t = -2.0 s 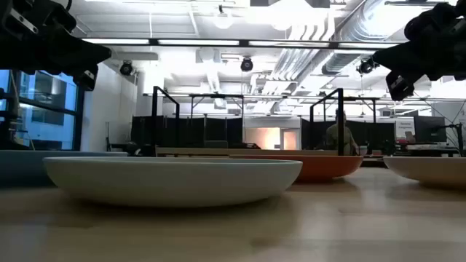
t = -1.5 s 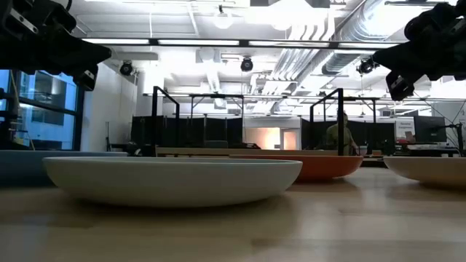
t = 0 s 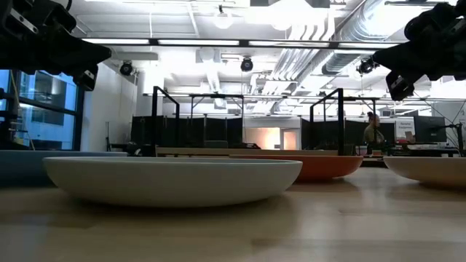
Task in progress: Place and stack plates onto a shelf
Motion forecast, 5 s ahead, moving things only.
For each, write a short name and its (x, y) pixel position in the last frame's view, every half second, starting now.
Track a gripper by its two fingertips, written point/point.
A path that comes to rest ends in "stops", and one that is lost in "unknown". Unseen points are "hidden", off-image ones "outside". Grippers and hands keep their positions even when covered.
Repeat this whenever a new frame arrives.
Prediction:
orange plate: (296, 168) (296, 168) (296, 168) (296, 168) (296, 168) (296, 168) (296, 168) (289, 138) (281, 101) (281, 118) (282, 129)
robot's right gripper: (374, 59)/(374, 59) (374, 59)/(374, 59) (363, 33)/(363, 33) (322, 12)/(323, 18) (324, 100)/(340, 111) (330, 153)/(349, 157) (337, 172)/(343, 173) (324, 125)/(324, 125) (324, 108)/(324, 108) (319, 130)/(319, 130) (316, 137)/(316, 137)

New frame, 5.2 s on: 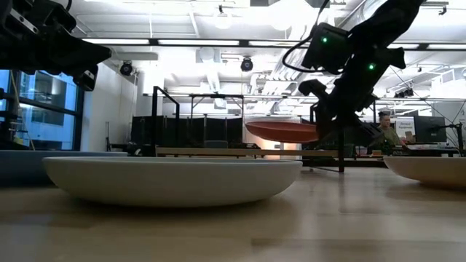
orange plate: (282, 132) (284, 136) (286, 140) stops
robot's left gripper: (111, 55)/(111, 55) (111, 55)/(111, 55) (111, 55)/(111, 55) (111, 55)/(111, 55) (111, 55)/(111, 55) (111, 55)/(111, 55) (111, 55)/(111, 55) (114, 21)/(114, 21) outside (84, 84)/(90, 73) (36, 144)/(44, 143)
robot's right gripper: (319, 138)/(319, 138) (322, 141)/(322, 141) (322, 142)/(322, 142) (317, 138)/(325, 145) (318, 119)/(329, 127) (293, 45)/(298, 61) (289, 31)/(292, 47) outside/(304, 17) outside/(311, 5) outside/(315, 13) outside/(315, 14)

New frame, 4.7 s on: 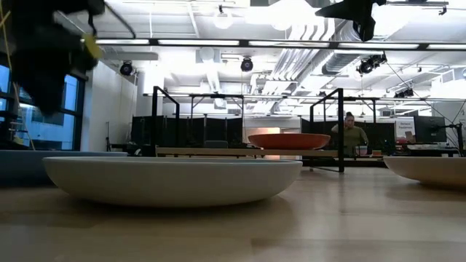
orange plate: (289, 141) (289, 141) (289, 141) (289, 141) (289, 141) (289, 141) (289, 141) (293, 142) (298, 142) stops
blue plate: (45, 168) (45, 168) (45, 168) (111, 111) (196, 76) (209, 98) (210, 119) (210, 130) (211, 139) stops
white plate: (173, 181) (173, 181) (173, 181) (185, 182) (189, 183) stops
robot's left gripper: (48, 117)/(55, 113) (41, 150)/(49, 150) (43, 161)/(46, 161) (77, 122)/(78, 122) (155, 84)/(155, 84) (172, 124)/(172, 124) (175, 130)/(175, 130) (173, 133)/(173, 133) (175, 135)/(180, 131) (189, 115)/(196, 108) (219, 16)/(221, 4)
robot's right gripper: outside/(315, 13) outside/(315, 15) (315, 4)/(316, 19) (315, 6)/(317, 20) (315, 7)/(317, 22) (316, 11)/(318, 25) (316, 11)/(318, 25) (316, 11)/(318, 25) (316, 12)/(318, 25) (313, 1)/(314, 15) outside

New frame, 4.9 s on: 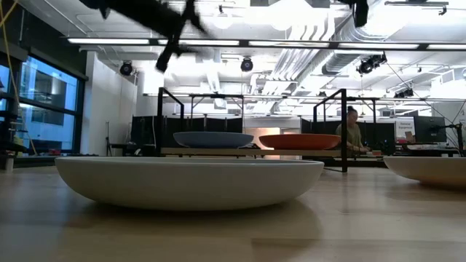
robot's left gripper: (214, 55)/(220, 45) outside outside outside outside outside outside outside outside outside outside
robot's right gripper: outside (336, 4)/(337, 5) (376, 87)/(376, 87) (358, 134)/(358, 134) (345, 142)/(345, 142) (335, 143)/(335, 143) (332, 142)/(332, 142) (331, 141)/(331, 141) (329, 138)/(329, 138) (330, 138)/(330, 138) (342, 107)/(342, 107)

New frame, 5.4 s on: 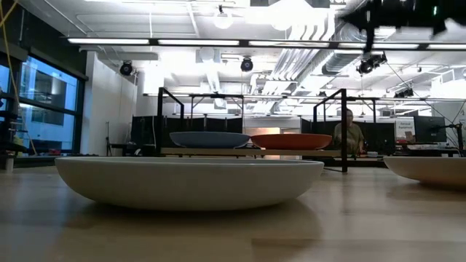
robot's right gripper: (334, 13)/(334, 13) outside outside outside outside stops

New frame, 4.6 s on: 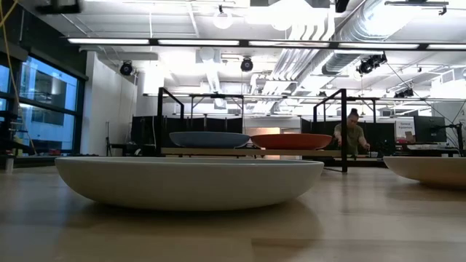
black plate: hidden hidden hidden hidden hidden hidden (121, 7) (198, 51) (228, 96) (223, 112) (232, 90)
robot's left gripper: outside outside outside outside outside outside (87, 43)/(86, 42) (210, 55)/(210, 55) (187, 93)/(187, 93) (188, 111)/(188, 111) (197, 93)/(197, 93)

